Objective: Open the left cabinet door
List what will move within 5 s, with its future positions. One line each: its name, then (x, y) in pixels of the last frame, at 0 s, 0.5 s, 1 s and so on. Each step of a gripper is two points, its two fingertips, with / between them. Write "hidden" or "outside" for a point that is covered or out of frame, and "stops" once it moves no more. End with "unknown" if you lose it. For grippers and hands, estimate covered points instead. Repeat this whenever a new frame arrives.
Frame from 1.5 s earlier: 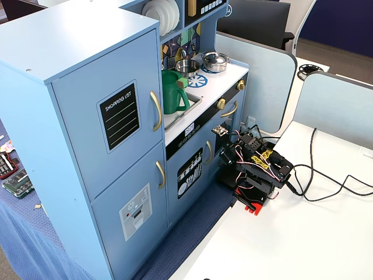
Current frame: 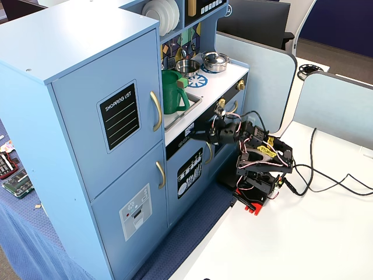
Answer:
blue cabinet door with shopping list: (115, 111) (115, 111) (115, 111) (116, 111) (122, 115) (124, 116) (125, 116) (131, 123) (135, 127) stops
black robot gripper: (188, 136)/(188, 134) (176, 117)/(178, 110) (166, 123)/(169, 112) (160, 131)/(162, 116) (172, 140)/(173, 122) (181, 129)/(182, 114) (173, 123)/(175, 111) (172, 140)/(173, 125) (183, 153)/(183, 138) (208, 164)/(207, 159) (217, 167)/(216, 165)

